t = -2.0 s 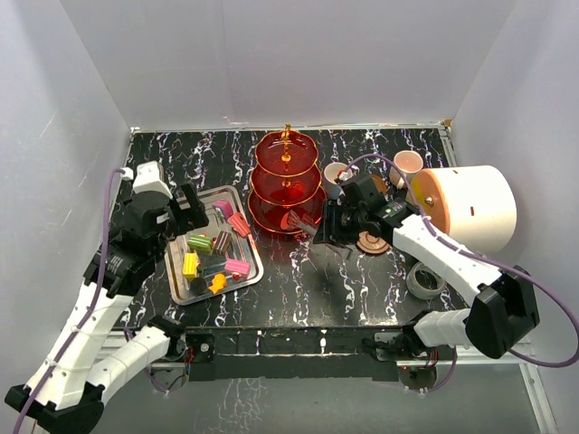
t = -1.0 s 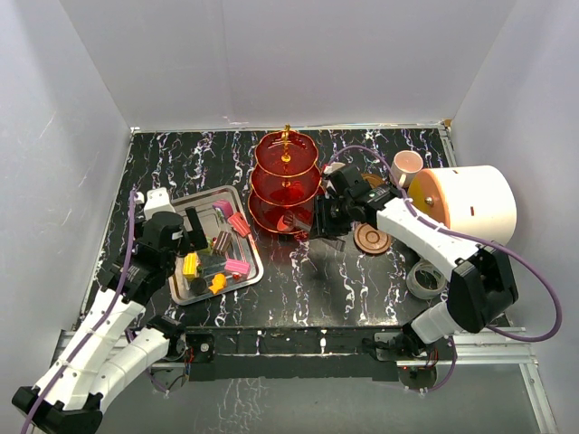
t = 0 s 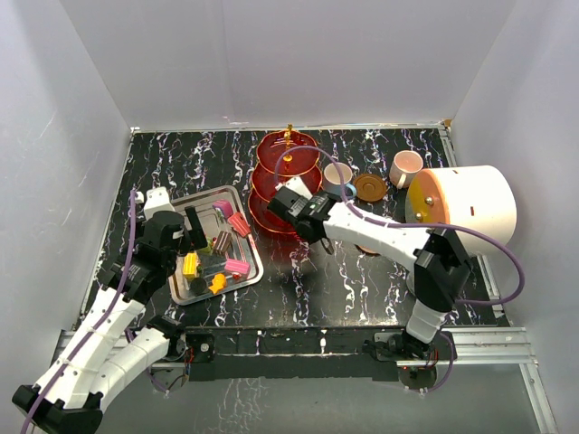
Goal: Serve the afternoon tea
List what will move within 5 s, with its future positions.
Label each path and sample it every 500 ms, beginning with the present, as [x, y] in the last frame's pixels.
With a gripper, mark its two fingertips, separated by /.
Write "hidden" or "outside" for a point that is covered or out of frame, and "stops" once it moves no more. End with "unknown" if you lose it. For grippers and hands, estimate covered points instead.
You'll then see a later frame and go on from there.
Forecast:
metal tongs: [313, 223] [306, 228] [301, 226] [295, 224] [296, 225] [301, 230] [306, 229] stops
robot's right gripper: [319, 232]/[328, 226] [308, 239]/[320, 230] [293, 241]/[306, 232] [289, 234]/[297, 228] [290, 234]/[304, 230] [295, 232]/[310, 232] [300, 238]/[316, 235] [306, 231]/[318, 225] [310, 235]/[321, 229] [302, 233]/[311, 230] [300, 233]/[308, 235]

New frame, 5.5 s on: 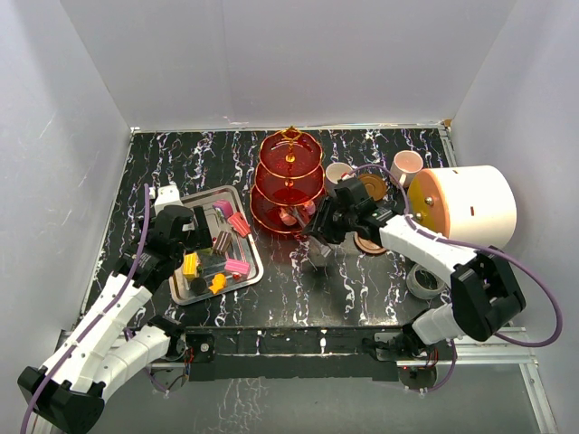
metal tongs: [310, 231] [318, 228] [334, 228] [342, 224] [348, 219] [355, 214] [357, 213] [357, 215] [357, 216] [357, 219] [355, 226]
peach-pink round pastry: [289, 216] [289, 215] [289, 214] [289, 214] [289, 214] [289, 214] [289, 214] [289, 211] [302, 211] stops
light pink round pastry: [308, 206] [308, 206] [308, 206] [308, 206] [308, 206] [308, 206] [307, 205] [303, 200] [304, 194] [297, 198] [296, 198]
robot's left gripper: [168, 240]/[203, 232] [168, 240]/[203, 232] [168, 240]/[203, 231] [168, 240]/[203, 232] [203, 216]/[236, 211] [221, 185]/[246, 175] [246, 167]/[259, 162] [252, 180]/[256, 178] [260, 194]/[261, 193] [274, 215]/[278, 209] [281, 229]/[291, 210]
robot's right gripper: [303, 232]/[314, 237] [311, 232]/[324, 236] [327, 233]/[340, 235] [340, 226]/[351, 228] [345, 220]/[357, 222] [352, 219]/[364, 221] [352, 218]/[365, 221] [352, 220]/[366, 223] [352, 221]/[366, 224] [352, 224]/[366, 226] [357, 228]/[371, 231]

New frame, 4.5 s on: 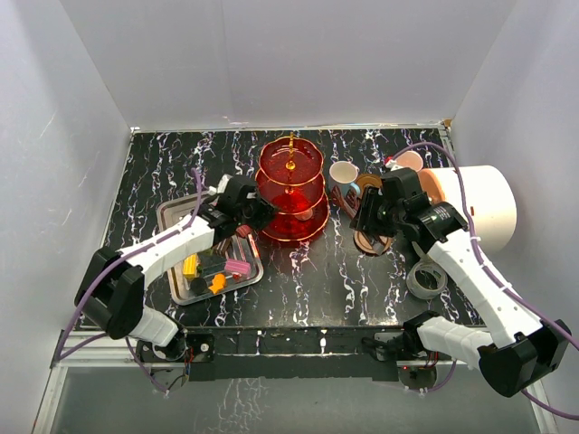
metal tongs: [357, 219] [355, 227] [353, 235] [341, 247] [286, 268] [247, 245] [246, 241] [245, 237] stops
robot's left gripper: [275, 216]/[279, 209] [280, 230]/[291, 210] [227, 231]/[249, 210] [172, 229]/[208, 217] [142, 232]/[176, 215] [134, 242]/[168, 224] stops
robot's right gripper: [352, 224]/[366, 227] [358, 228]/[372, 231] [356, 228]/[369, 229] [347, 250]/[357, 249] [283, 283]/[294, 274] [251, 245]/[263, 236] [245, 245]/[254, 235] [250, 244]/[260, 233] stops

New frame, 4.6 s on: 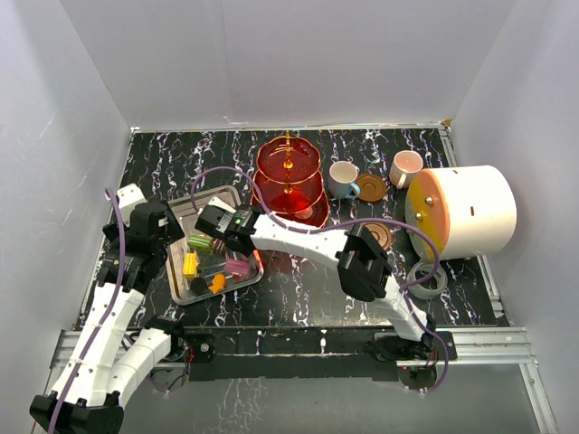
metal tongs: [242, 235] [242, 235] [242, 234] [244, 233] [250, 231] [273, 236] [295, 240] [289, 238] [287, 236] [287, 234] [292, 236]
red striped cake slice: hidden hidden hidden hidden [232, 212] [257, 219] [282, 223] [281, 220] [283, 219] stops
peach-pink round pastry: [304, 212] [304, 212] [304, 212] [304, 212] hidden hidden [303, 211] [300, 205] [296, 202] stops
light pink round pastry: [293, 198] [293, 198] [293, 198] [293, 198] hidden [293, 198] [292, 198] [286, 199] [282, 199] stops
robot's right gripper: [254, 243]/[262, 231] [253, 241]/[262, 228] [256, 239]/[264, 226] [255, 233]/[261, 223] [250, 234]/[260, 227] [294, 255]/[304, 256] [291, 244]/[300, 247] [287, 240]/[295, 244] [282, 230]/[290, 235] [279, 229]/[291, 236] [287, 228]/[301, 236]

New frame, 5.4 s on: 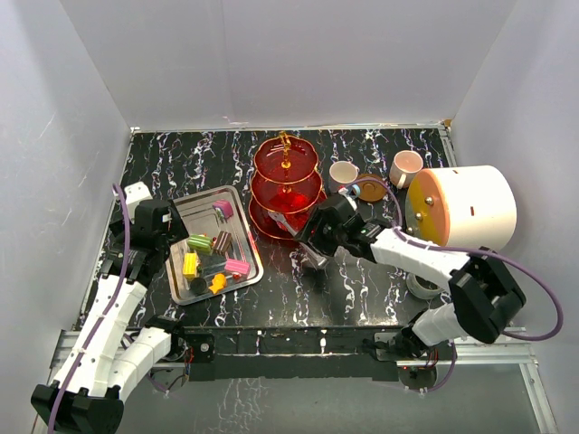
metal tongs: [298, 238] [300, 243] [303, 248] [306, 253] [308, 254] [305, 244] [305, 239] [308, 249] [300, 258] [298, 254] [295, 248]
red striped cake slice: [289, 220] [289, 222] [290, 224] [291, 226] [291, 227] [289, 220] [290, 217] [301, 221] [302, 219] [299, 219] [295, 220]
robot's right gripper: [296, 238]/[311, 245] [311, 239]/[329, 245] [315, 241]/[336, 242] [304, 256]/[328, 254] [306, 274]/[334, 264] [309, 264]/[319, 260] [307, 255]/[321, 252] [311, 254]/[327, 252] [306, 262]/[332, 262] [304, 266]/[308, 266] [308, 261]/[311, 261]

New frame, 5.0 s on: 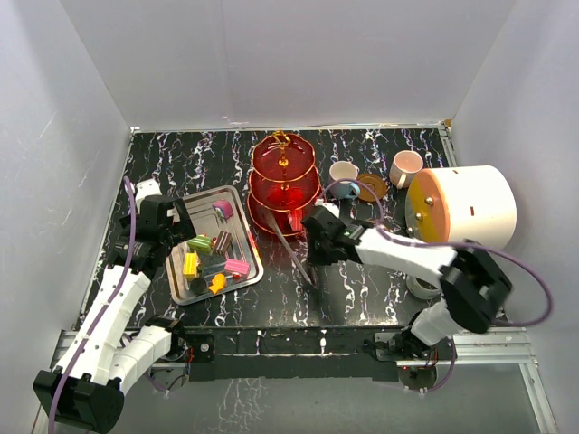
metal tongs: [295, 248] [294, 245] [292, 243] [294, 263] [295, 276] [298, 284] [302, 291] [305, 276] [308, 256] [310, 257] [313, 262]
red three-tier cake stand: [285, 187] [286, 186] [285, 188] [286, 194] [284, 201] [286, 210] [290, 221] [292, 208] [293, 191] stops
red striped cake slice: [295, 220] [290, 215] [283, 219] [282, 229] [277, 239] [275, 245] [275, 250] [282, 239] [290, 224] [294, 223] [297, 224]
peach-pink round pastry: [292, 195] [293, 196] [291, 198] [295, 205] [295, 212] hidden hidden hidden [299, 196] stops
light pink round pastry: [277, 196] [278, 196] [277, 199] [279, 207] [279, 212] hidden hidden hidden [284, 196] stops
robot's left gripper: [149, 239]/[183, 227] [148, 239]/[182, 226] [148, 239]/[182, 226] [148, 239]/[182, 226] [147, 239]/[182, 226] [147, 239]/[182, 226] [148, 239]/[182, 226] [173, 242]/[204, 228] [184, 245]/[214, 230] [181, 245]/[211, 230] [176, 246]/[207, 233]
robot's right gripper: [308, 262]/[311, 262] [310, 256]/[313, 256] [305, 255]/[308, 255] [304, 258]/[307, 257] [308, 283]/[310, 281] [315, 298]/[318, 296] [323, 296]/[325, 294] [315, 274]/[318, 273] [317, 247]/[320, 246] [328, 269]/[331, 269] [322, 271]/[334, 268]

